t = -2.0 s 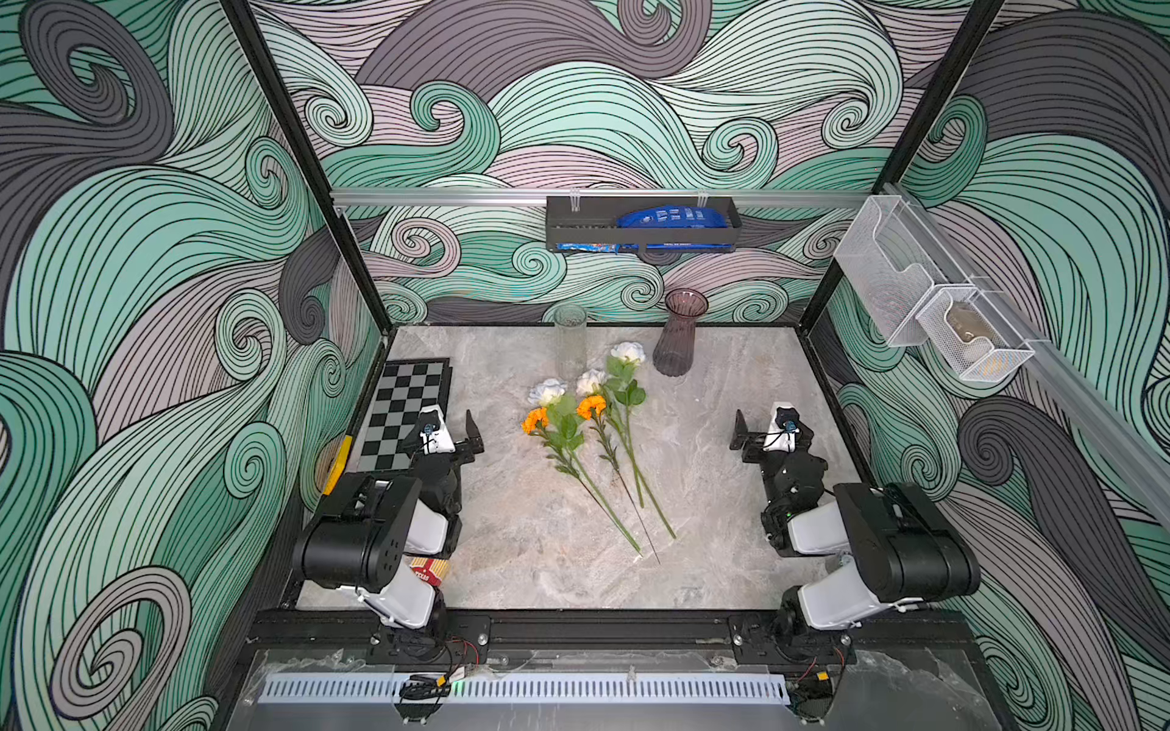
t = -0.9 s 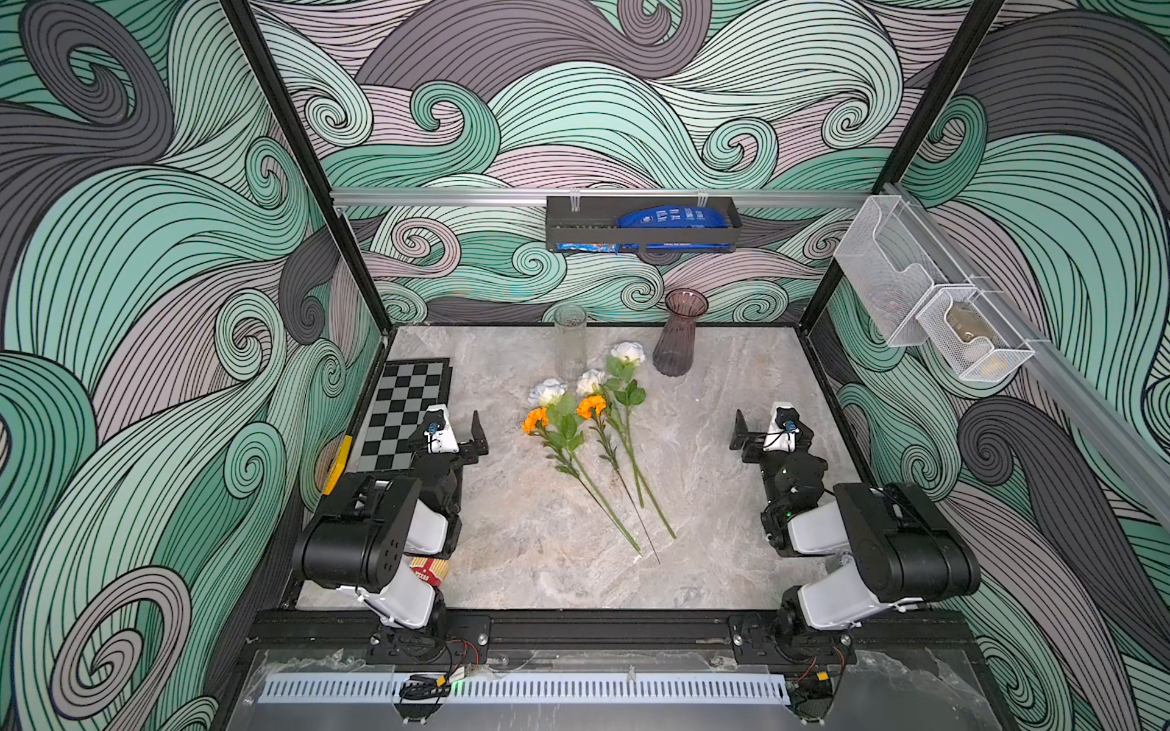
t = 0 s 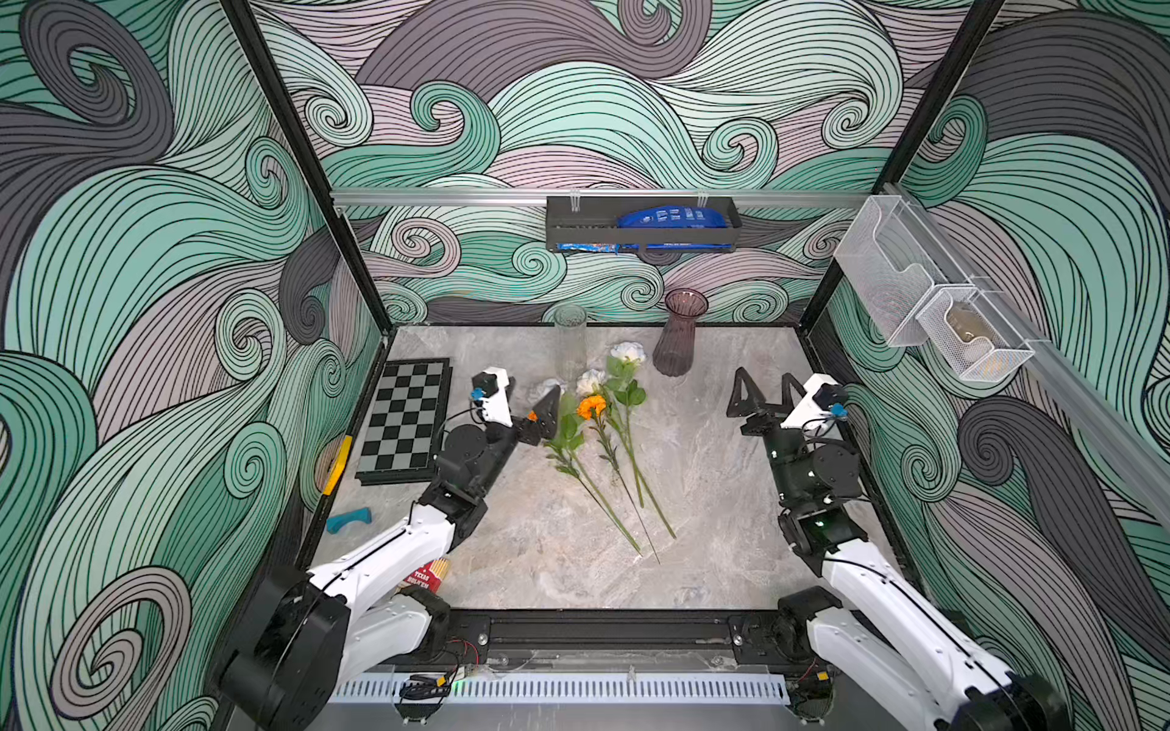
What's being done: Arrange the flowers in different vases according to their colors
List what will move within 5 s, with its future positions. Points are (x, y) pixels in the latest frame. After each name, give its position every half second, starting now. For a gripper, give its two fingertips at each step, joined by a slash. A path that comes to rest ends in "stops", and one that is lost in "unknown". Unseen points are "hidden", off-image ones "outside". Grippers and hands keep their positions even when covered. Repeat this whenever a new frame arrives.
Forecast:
white rose: (627, 404) (627, 404) (627, 404) (627, 404) (627, 404) (627, 404) (627, 404) (627, 404) (631, 399) (642, 367) (668, 304)
robot's left gripper: (513, 379)/(556, 387) (554, 419)/(598, 426) (516, 450)/(556, 443) (553, 449)/(591, 448) (569, 453)/(604, 458) (564, 452)/(601, 455) (569, 450)/(606, 452) (567, 452)/(605, 455) (567, 453)/(605, 456) (562, 452)/(601, 451) (613, 427)/(644, 441)
robot's right gripper: (738, 371)/(781, 377) (717, 421)/(757, 435) (671, 380)/(715, 384) (630, 366)/(650, 364) (621, 370)/(639, 366) (629, 383)/(633, 382) (631, 371)/(632, 371) (622, 381)/(646, 376) (632, 386)/(632, 386) (633, 336)/(634, 335) (662, 305)/(664, 304)

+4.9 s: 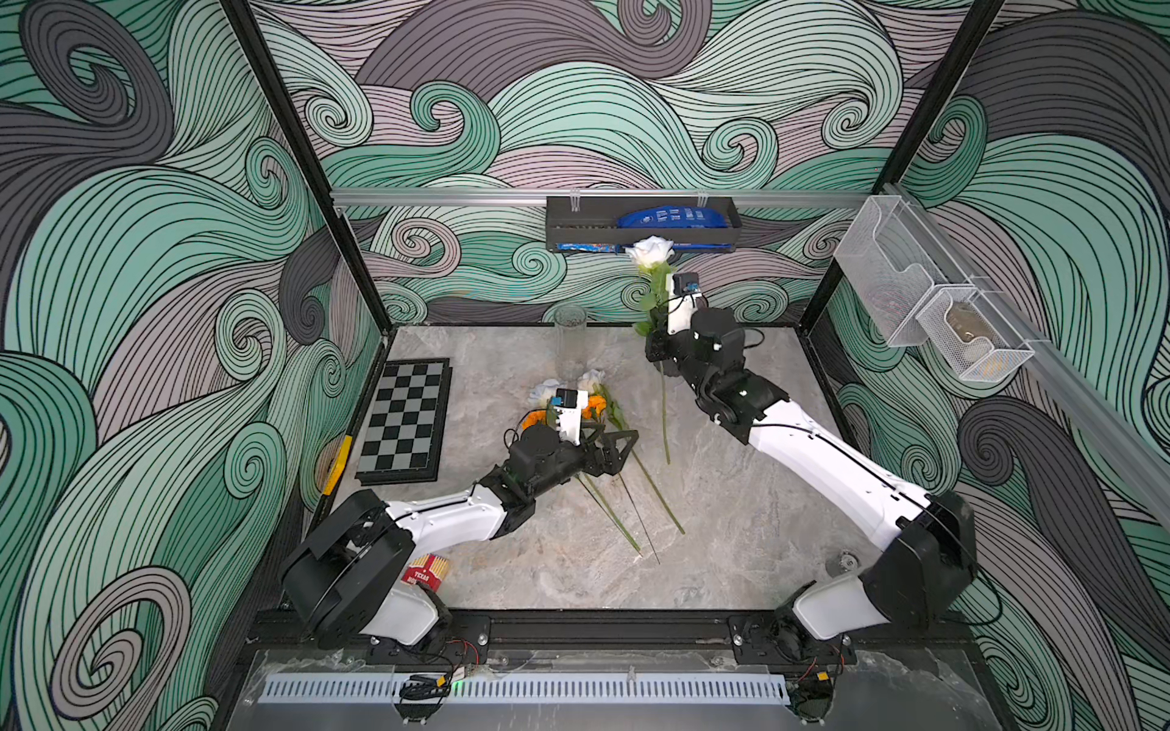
white rose: (656, 322) (713, 232) (729, 193) (716, 221) (705, 280) (708, 302) stops
robot's left gripper: (604, 426)/(637, 435) (619, 438)/(650, 464) (604, 434)/(639, 461) (605, 435)/(639, 462) (605, 436)/(639, 463) (601, 426)/(637, 449) (561, 428)/(603, 435) (505, 448)/(548, 440) (526, 446)/(568, 444) (540, 446)/(582, 448) (562, 447)/(602, 455)
robot's right gripper: (653, 309)/(655, 309) (710, 229)/(712, 229) (721, 184)/(723, 184) (726, 196)/(728, 197) (674, 291)/(706, 293) (671, 295)/(712, 297) (650, 349)/(694, 346) (634, 405)/(653, 401) (621, 422)/(644, 414) (614, 419)/(627, 414) (625, 406)/(627, 406)

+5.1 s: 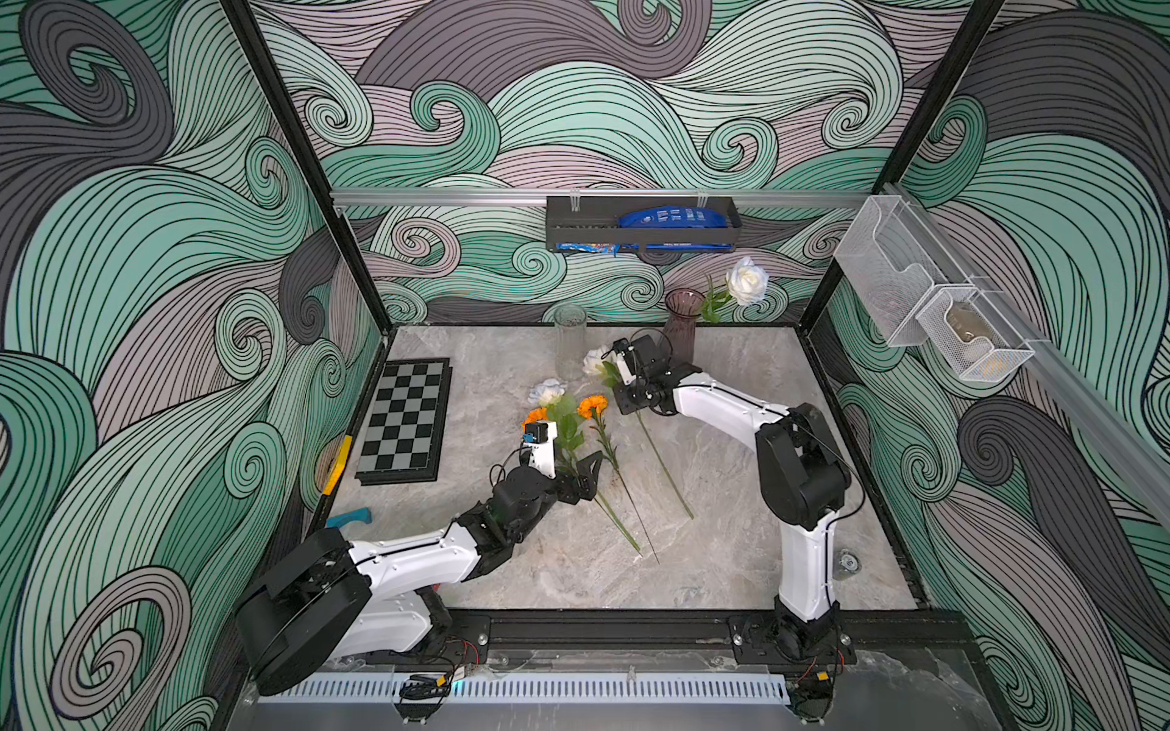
white rose: (634, 413) (660, 308) (690, 227) (713, 201) (691, 242) (668, 290) stops
robot's left gripper: (559, 446)/(600, 454) (554, 449)/(594, 454) (605, 461)/(636, 482) (603, 464)/(635, 486) (597, 458)/(631, 478) (592, 452)/(627, 471) (545, 443)/(586, 448) (502, 411)/(541, 400) (493, 433)/(528, 418) stops
robot's right gripper: (625, 396)/(628, 395) (648, 303)/(651, 302) (687, 224)/(690, 224) (722, 181)/(725, 181) (693, 244)/(700, 244) (680, 273)/(713, 276) (674, 326)/(711, 328) (618, 404)/(641, 398) (572, 452)/(592, 441) (556, 435)/(574, 425) (555, 431)/(566, 424)

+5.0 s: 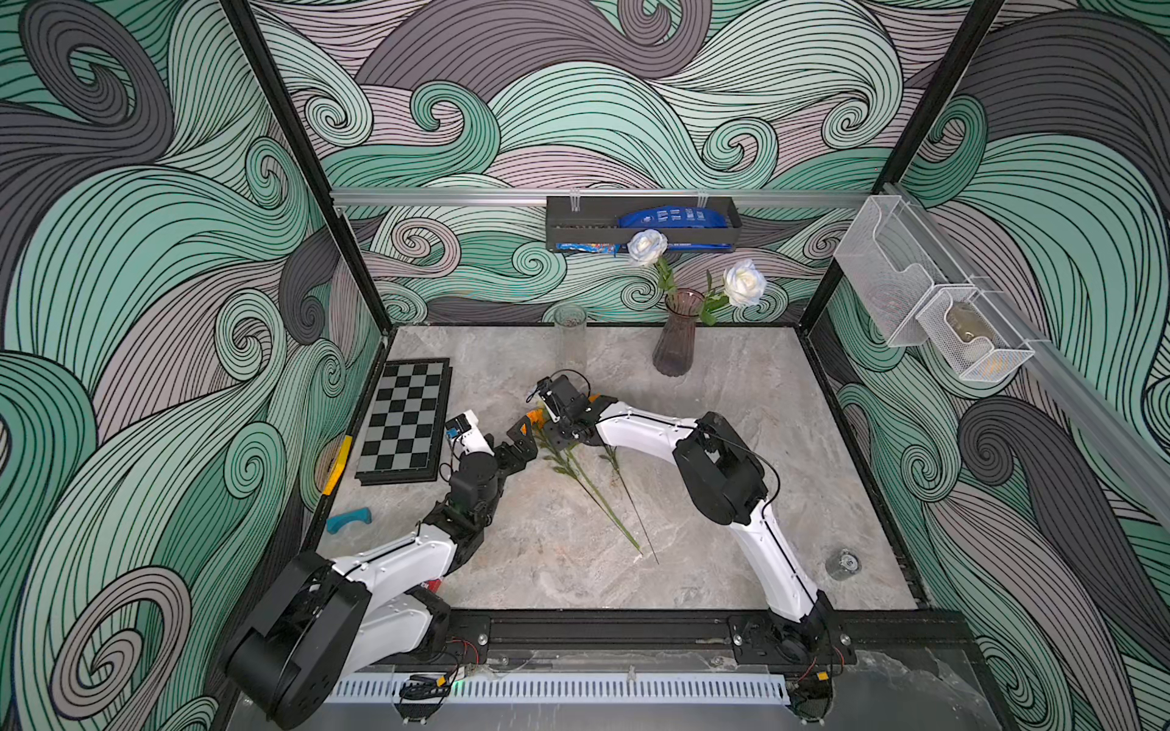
white rose: (574, 450) (576, 444) (588, 375) (642, 312) (708, 243) (724, 212) (704, 246) (688, 276) (680, 281) stops
robot's left gripper: (492, 436)/(527, 419) (493, 438)/(527, 422) (497, 439)/(531, 424) (547, 436)/(577, 435) (598, 448)/(626, 461) (589, 438)/(620, 453) (586, 436)/(618, 450) (584, 434)/(617, 448) (549, 428)/(587, 428) (499, 441)/(535, 425) (513, 440)/(544, 425)
robot's right gripper: (555, 431)/(567, 424) (562, 414)/(564, 413) (569, 350)/(571, 349) (676, 286)/(679, 285) (722, 226)/(725, 226) (731, 185)/(734, 185) (708, 227)/(711, 227) (679, 267)/(699, 266) (652, 302)/(700, 299) (611, 360)/(650, 355) (593, 420)/(619, 408)

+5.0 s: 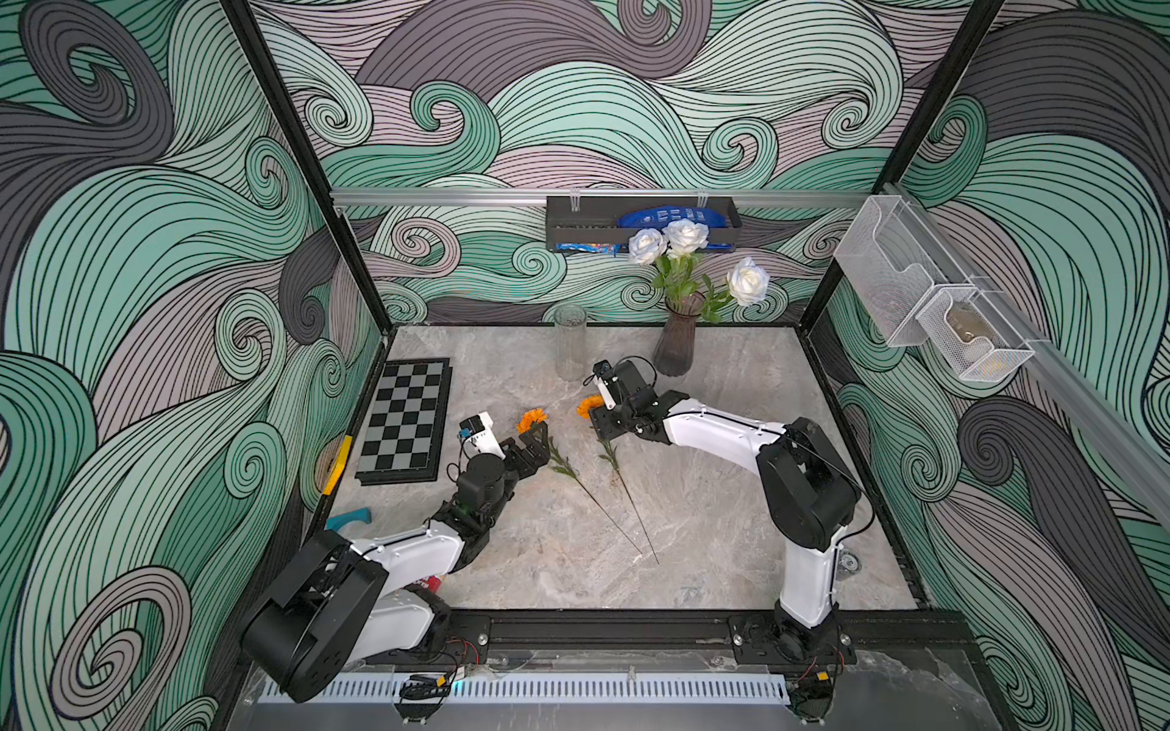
orange flower: (612, 457) (612, 457) (612, 457) (618, 451) (616, 322) (597, 246) (589, 232) (577, 282) (579, 296) (590, 298) (590, 298)
robot's left gripper: (513, 440)/(544, 425) (537, 441)/(567, 433) (545, 441)/(573, 435) (547, 441)/(573, 435) (544, 435)/(570, 429) (537, 435)/(563, 428) (524, 433)/(552, 424) (526, 435)/(554, 426) (526, 435)/(554, 425) (486, 443)/(515, 422) (457, 462)/(484, 434)
robot's right gripper: (594, 421)/(619, 410) (592, 438)/(611, 428) (592, 435)/(607, 427) (597, 420)/(598, 419) (604, 295)/(606, 295) (596, 209)/(597, 208) (590, 194)/(592, 193) (572, 264)/(576, 263) (578, 318)/(600, 314) (564, 391)/(587, 379) (538, 439)/(554, 426)

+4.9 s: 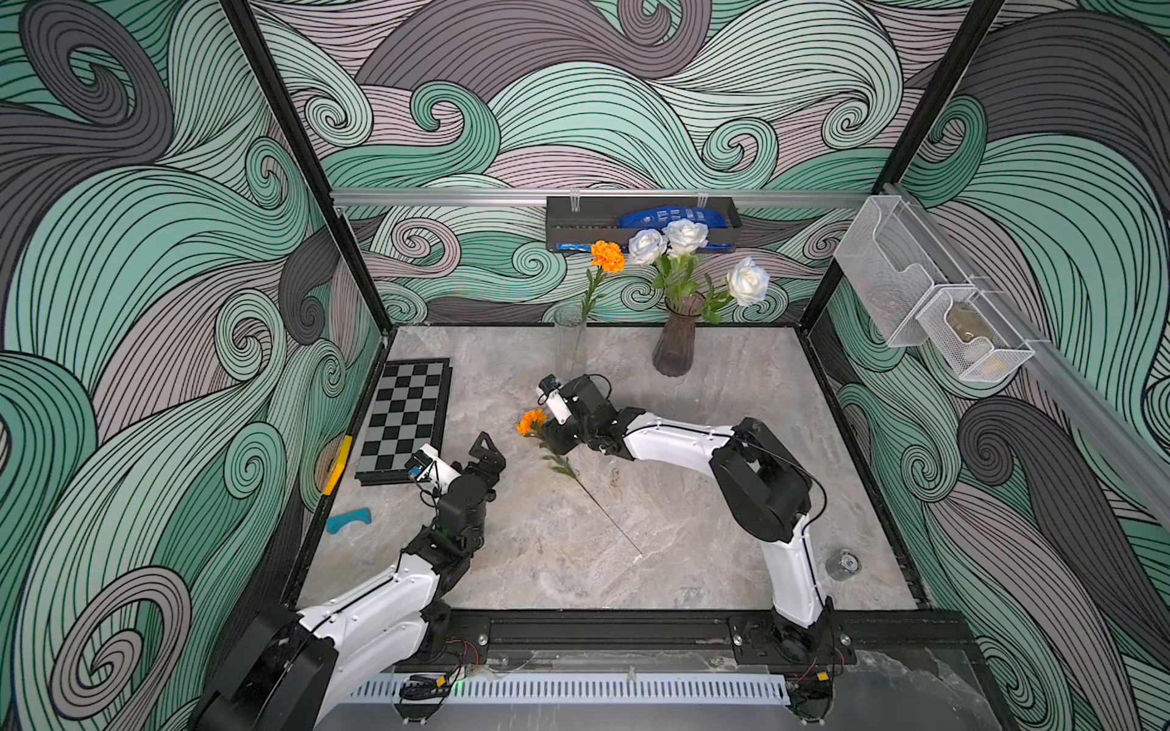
orange flower: (567, 468) (572, 477) (578, 468) (556, 323) (570, 260) (590, 221) (572, 272) (561, 294) (554, 291) stops
robot's left gripper: (458, 462)/(485, 434) (458, 463)/(485, 434) (459, 463)/(487, 435) (503, 441)/(533, 423) (555, 436)/(585, 438) (557, 434)/(589, 440) (557, 435)/(589, 441) (552, 429)/(585, 434) (538, 424)/(573, 425) (525, 424)/(562, 425) (527, 432)/(562, 430)
robot's right gripper: (540, 434)/(558, 421) (540, 446)/(552, 436) (548, 431)/(550, 430) (542, 278)/(544, 277) (585, 204)/(587, 203) (593, 174)/(596, 174) (566, 232)/(574, 230) (542, 307)/(585, 291) (604, 373)/(648, 351) (625, 420)/(669, 406) (637, 412)/(683, 403)

